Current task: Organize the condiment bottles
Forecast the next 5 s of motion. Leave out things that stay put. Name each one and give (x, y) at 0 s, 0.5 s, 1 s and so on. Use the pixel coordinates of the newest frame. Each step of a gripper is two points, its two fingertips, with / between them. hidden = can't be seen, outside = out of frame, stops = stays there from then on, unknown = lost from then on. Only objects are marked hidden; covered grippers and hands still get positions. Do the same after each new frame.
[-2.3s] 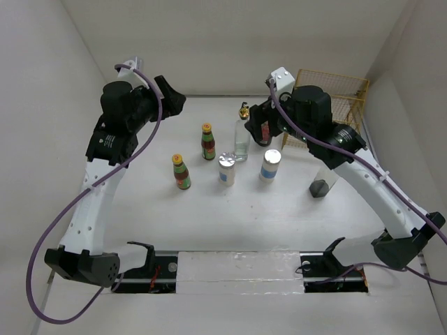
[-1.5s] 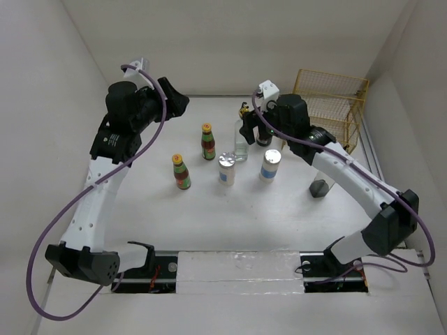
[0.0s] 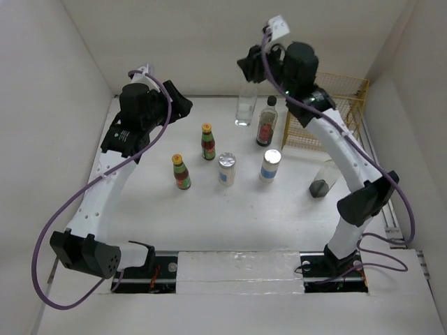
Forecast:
clear glass bottle with gold pourer: (247, 99) (287, 77) (321, 61) (325, 67) (320, 66) (312, 80) (309, 90) stops
robot's left gripper: (174, 109)/(191, 102) (175, 109)/(191, 103) (177, 109)/(193, 104) (179, 111)/(194, 105) (179, 111)/(195, 105) (178, 111)/(194, 105) (179, 115)/(194, 109) (180, 115)/(195, 109) (191, 116)/(204, 113) (204, 118)/(218, 116) (207, 120)/(221, 119)
robot's right gripper: (240, 59)/(249, 55) outside (327, 9)/(337, 10) (328, 16)/(337, 15) (323, 14)/(332, 14) (312, 37)/(320, 37) (306, 61)/(315, 61) (311, 34)/(334, 33) (300, 85)/(322, 84) (341, 130)/(370, 139) (330, 153)/(356, 161)

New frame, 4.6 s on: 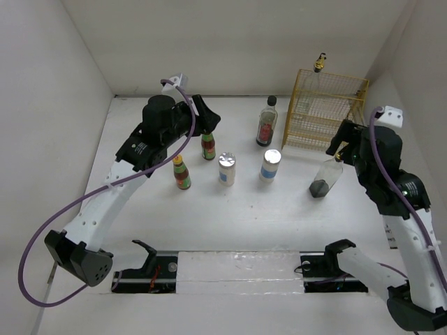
glass pourer bottle with dark liquid: (327, 175) (327, 175) (327, 175) (325, 174) (333, 137) (337, 92) (347, 69) (344, 71) (341, 72) (341, 71) (335, 82)
robot's right gripper: (335, 138)/(364, 147) (330, 155)/(354, 162) (332, 150)/(346, 152) (331, 151)/(341, 152) (342, 100)/(354, 102) (349, 47)/(360, 49) (362, 26)/(373, 29) (368, 24)/(377, 29) (369, 28)/(377, 34) (372, 29)/(379, 36) (352, 54)/(360, 59)

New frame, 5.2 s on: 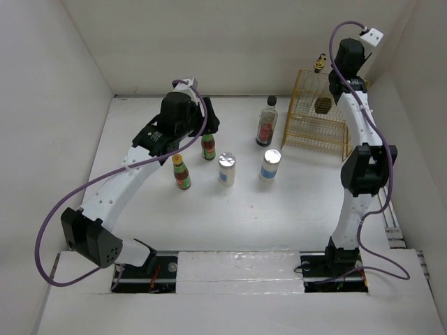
red-label bottle with black cap: (267, 124) (267, 124) (267, 124) (267, 124) (266, 124) (263, 123) (293, 100) (353, 70) (370, 84) (367, 77) (359, 83)
robot's left gripper: (200, 123)/(218, 121) (200, 123)/(218, 121) (200, 117)/(219, 115) (205, 113)/(213, 112) (206, 113)/(216, 112) (204, 113)/(218, 112) (204, 114)/(219, 113) (202, 114)/(221, 113) stops
robot's right gripper: (346, 58)/(354, 63) (337, 66)/(350, 72) (354, 52)/(359, 55) (277, 97)/(298, 94) (265, 108)/(279, 103) (259, 107)/(266, 105) (284, 69)/(293, 67) (372, 43)/(383, 45) (387, 45)/(398, 48) (382, 44)/(391, 46) (382, 42)/(391, 45)

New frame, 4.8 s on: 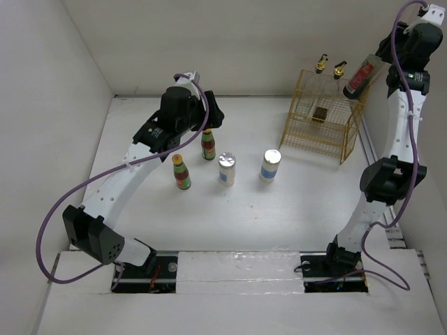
red-label bottle with black cap: (365, 75) (351, 94) (345, 102) stops
yellow-capped sauce bottle: (208, 143) (208, 143) (208, 143) (208, 143) (208, 143) (208, 143) (215, 133) (286, 97) (315, 100) (315, 99) (304, 115)
robot's left gripper: (204, 116)/(223, 115) (204, 118)/(223, 116) (204, 118)/(223, 116) (204, 120)/(223, 118) (184, 116)/(199, 111) (146, 130)/(167, 115) (154, 143)/(173, 131) (182, 124)/(203, 117) (195, 120)/(215, 115) stops
robot's right gripper: (383, 41)/(392, 44) (364, 66)/(372, 68) (351, 78)/(359, 80) (349, 67)/(367, 71) (244, 105)/(257, 99) (197, 139)/(210, 127) (202, 132)/(209, 127) (308, 56)/(320, 55) (316, 79)/(326, 80) (316, 75)/(325, 76) (304, 101)/(313, 101)

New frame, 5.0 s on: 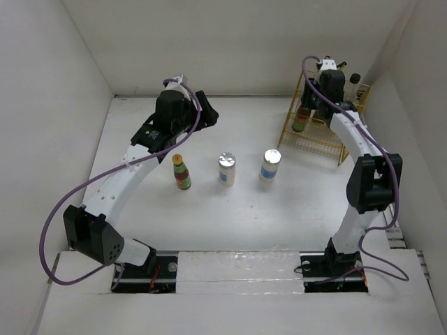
yellow-capped sauce bottle: (181, 173) (181, 173) (181, 173) (181, 173) (181, 173) (188, 168) (287, 93) (339, 97) (340, 100) (325, 109) (327, 117)
robot's left gripper: (197, 119)/(217, 114) (199, 119)/(219, 114) (190, 89)/(196, 87) (149, 66)/(170, 55) (157, 88)/(175, 78) (158, 94)/(177, 85) (190, 93)/(210, 87) (221, 114)/(242, 114) (224, 120)/(245, 120) (225, 123)/(246, 123) (225, 124)/(246, 124)
robot's right gripper: (304, 98)/(313, 98) (298, 99)/(318, 99) (272, 83)/(272, 83) (184, 171)/(194, 152) (173, 177)/(181, 162) (176, 167)/(181, 159) (293, 66)/(305, 63) (349, 78)/(360, 81) (344, 83)/(354, 86) (328, 92)/(338, 94) (329, 102)/(339, 104)

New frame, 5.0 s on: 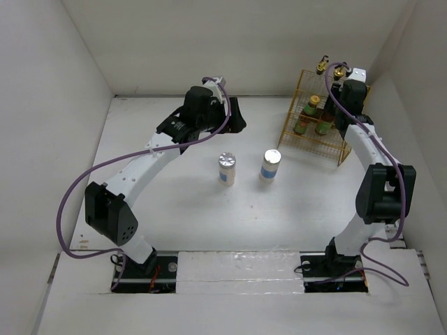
blue-label shaker with silver lid: (270, 166) (270, 166) (270, 166) (270, 166) (274, 145) (296, 121) (302, 122) (300, 127) stops
blue-label shaker with silver lid: (227, 170) (227, 170) (227, 170) (227, 170) (227, 170) (227, 170) (227, 170) (227, 170) (227, 170) (227, 169) (240, 170)
robot's left gripper: (225, 124)/(246, 124) (225, 124)/(246, 124) (232, 124)/(238, 124) (226, 125)/(241, 126) (226, 125)/(241, 126) (224, 124)/(240, 125) (224, 124)/(239, 125) (222, 124)/(239, 125) (202, 109)/(223, 106) (185, 100)/(210, 95) (187, 100)/(212, 96)
robot's right gripper: (329, 102)/(339, 104) (327, 101)/(341, 104) (300, 97)/(305, 97) (264, 164)/(286, 158) (266, 151)/(281, 147) (300, 108)/(317, 108) (300, 115)/(316, 115) (290, 118)/(312, 119) (239, 148)/(257, 136) (215, 163)/(229, 151) (232, 141)/(246, 132)

